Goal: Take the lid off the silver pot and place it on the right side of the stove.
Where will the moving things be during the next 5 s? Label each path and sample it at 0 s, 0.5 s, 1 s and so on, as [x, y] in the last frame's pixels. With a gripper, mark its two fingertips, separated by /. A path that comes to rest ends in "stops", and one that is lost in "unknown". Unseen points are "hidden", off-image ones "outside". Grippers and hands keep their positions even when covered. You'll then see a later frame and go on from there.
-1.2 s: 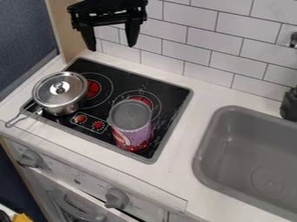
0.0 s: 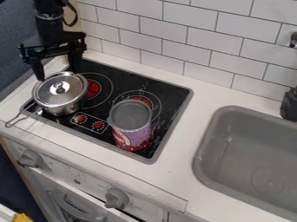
silver pot lid: [60, 89] [60, 89] [54, 89] [53, 89] [53, 81] [83, 55] [130, 60] [168, 73] [171, 82] [174, 91] [176, 96]
black robot gripper: [41, 81]/[75, 73] [41, 88]/[74, 82] [47, 93]/[70, 88] [48, 92]/[64, 89] [49, 86]/[61, 84] [79, 60]/[90, 57] [125, 64]/[137, 61] [162, 75]/[175, 74] [160, 84]/[179, 83] [158, 93]/[184, 91] [157, 98]/[187, 96]

